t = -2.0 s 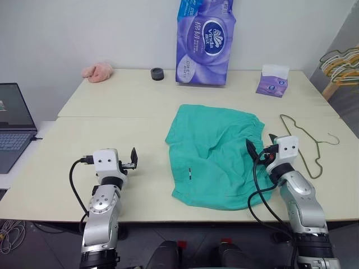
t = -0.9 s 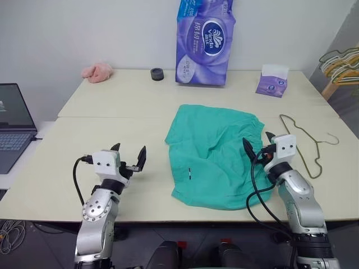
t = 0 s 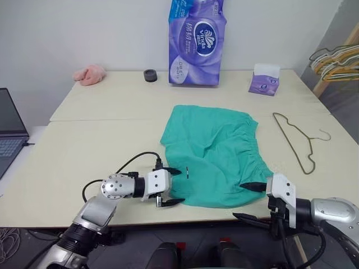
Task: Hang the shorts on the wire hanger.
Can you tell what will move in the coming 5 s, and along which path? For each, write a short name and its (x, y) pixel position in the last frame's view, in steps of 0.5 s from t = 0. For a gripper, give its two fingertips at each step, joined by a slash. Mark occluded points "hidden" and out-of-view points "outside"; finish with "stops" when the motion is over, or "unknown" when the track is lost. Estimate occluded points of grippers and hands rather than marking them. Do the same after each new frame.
green shorts: (213, 156) (212, 156) (210, 155) (208, 154) (208, 154) (208, 154) (208, 154) (208, 154) (201, 149) (202, 152) (192, 87)
olive wire hanger: (300, 142) (297, 141) (293, 140) (290, 138) (292, 139) (293, 140) (293, 140) (293, 140) (290, 139) (292, 140) (284, 133)
left gripper: (182, 172)/(185, 200) (190, 189)/(190, 198) (189, 188)/(188, 192) (188, 182)/(187, 185) (184, 180)/(182, 195) (178, 182)/(176, 211) (182, 185)/(180, 203) (184, 188)/(183, 191) (166, 179)/(165, 182) (173, 145)/(172, 147) (150, 73)/(149, 77)
right gripper: (232, 214)/(240, 186) (255, 212)/(263, 185) (254, 197)/(256, 174) (251, 180)/(247, 162) (248, 176)/(245, 168) (247, 174)/(246, 171) (246, 174)/(245, 171) (243, 174)/(242, 171) (241, 170)/(240, 167) (242, 134)/(241, 131) (236, 82)/(236, 78)

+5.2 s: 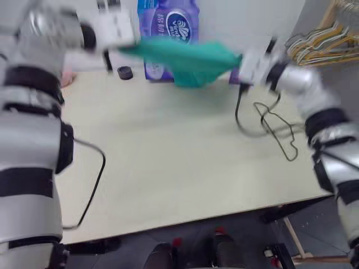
green shorts: (188, 61) (186, 139) (193, 164) (194, 173) (193, 178) (192, 179) (190, 180) stops
olive wire hanger: (280, 131) (277, 132) (285, 137) (286, 137) (286, 137) (284, 136) (280, 135) (274, 137) (254, 131) (222, 127) (200, 129)
left gripper: (141, 45)/(140, 49) (136, 187)/(137, 192) (145, 219)/(144, 225) (152, 226)/(149, 239) (178, 167)/(179, 192) (196, 142)/(202, 168) (201, 137)/(208, 163) (201, 135)/(209, 161) (183, 111)/(195, 130) (163, 117)/(174, 131) (162, 141)/(169, 154)
right gripper: (234, 61)/(234, 57) (222, 158)/(220, 155) (238, 188)/(236, 185) (241, 202)/(238, 190) (255, 167)/(263, 143) (280, 149)/(296, 138) (285, 151)/(297, 145) (286, 155)/(291, 152) (277, 147)/(278, 144) (255, 131)/(256, 129) (238, 126)/(239, 123)

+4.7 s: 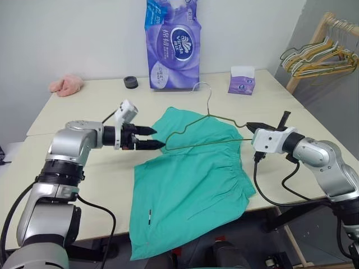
olive wire hanger: (209, 127) (195, 131) (191, 135) (193, 135) (206, 152) (209, 160) (210, 164) (224, 161) (265, 163) (285, 166) (273, 162)
left gripper: (158, 132)/(166, 145) (165, 147)/(171, 161) (169, 159)/(171, 164) (171, 161)/(173, 164) (175, 168)/(176, 171) (177, 171)/(178, 175) (179, 171)/(180, 175) (168, 140)/(172, 147) (167, 139)/(171, 150) (176, 137)/(180, 148) (174, 128)/(179, 141)
right gripper: (246, 126)/(246, 123) (233, 126)/(234, 123) (229, 127)/(230, 125) (227, 153)/(229, 132) (232, 171)/(239, 149) (234, 182)/(237, 170) (236, 184)/(238, 180) (247, 188)/(248, 185) (279, 199)/(280, 196) (292, 204)/(294, 201) (280, 200)/(282, 198)

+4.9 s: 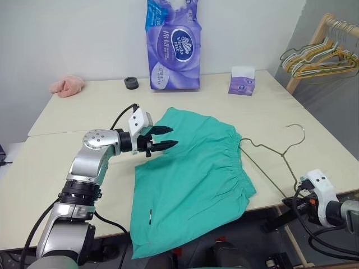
green shorts: (190, 180) (189, 180) (189, 180) (188, 178) (182, 182) (179, 184) stops
olive wire hanger: (275, 163) (265, 158) (253, 152) (243, 137) (218, 137) (201, 151) (196, 154) (193, 155) (196, 156) (196, 152) (195, 149)
left gripper: (174, 129)/(179, 142) (172, 124)/(178, 136) (171, 121)/(177, 133) (167, 116)/(177, 131) (165, 104)/(174, 126) (181, 130)/(176, 156) (174, 143)/(176, 161) (170, 148)/(177, 161) (171, 149)/(180, 160) (171, 147)/(180, 157) (170, 145)/(179, 155)
right gripper: (282, 201)/(283, 199) (274, 196)/(275, 194) (262, 187)/(263, 185) (253, 170)/(254, 168) (239, 163)/(240, 161) (229, 168)/(231, 165) (227, 167)/(228, 164) (226, 169)/(227, 164) (253, 171)/(261, 154) (240, 182)/(252, 168) (225, 188)/(235, 182)

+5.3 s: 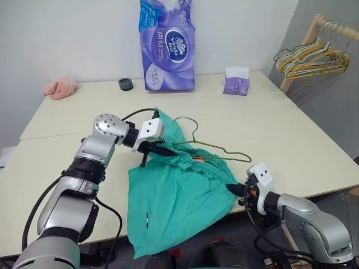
green shorts: (176, 184) (183, 187) (184, 187) (192, 182) (197, 182) (198, 184) (199, 185) (199, 186) (200, 185) (207, 184) (210, 185)
olive wire hanger: (194, 149) (188, 156) (187, 160) (194, 158) (197, 159) (201, 162) (202, 163) (202, 163) (201, 159) (207, 155) (209, 157)
left gripper: (169, 145)/(178, 155) (161, 149)/(169, 160) (159, 152)/(166, 162) (174, 153)/(177, 159) (177, 155)/(179, 160) (179, 158)/(181, 163) (180, 158)/(182, 164) (179, 157)/(182, 164) (176, 152)/(180, 162) (168, 142)/(170, 159) (170, 147)/(173, 163)
right gripper: (225, 186)/(230, 184) (238, 181)/(240, 179) (240, 183)/(242, 180) (229, 164)/(231, 161) (233, 172)/(240, 160) (238, 183)/(248, 162) (224, 182)/(233, 164) (224, 179)/(227, 171) (228, 178)/(229, 173) (236, 178)/(237, 173) (240, 180)/(241, 176)

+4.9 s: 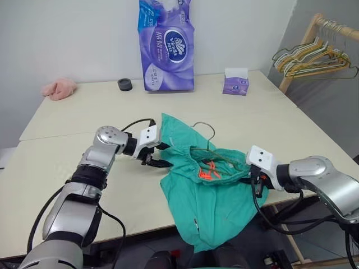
green shorts: (210, 185) (213, 187) (219, 188) (219, 187) (246, 179) (288, 167) (330, 160) (347, 174) (346, 167) (347, 176) (349, 170)
olive wire hanger: (208, 157) (210, 159) (216, 160) (215, 157) hidden hidden hidden hidden hidden hidden hidden
left gripper: (171, 147)/(173, 165) (169, 150)/(172, 155) (174, 150)/(178, 155) (173, 149)/(175, 162) (190, 141)/(193, 158) (222, 134)/(225, 154) (256, 131)/(259, 155) (281, 128)/(283, 155) (305, 127)/(304, 157) (306, 126)/(306, 156) (286, 119)/(288, 146)
right gripper: (239, 180)/(241, 175) (242, 182)/(244, 178) (248, 185)/(250, 180) (247, 183)/(249, 178) outside outside outside outside outside outside outside

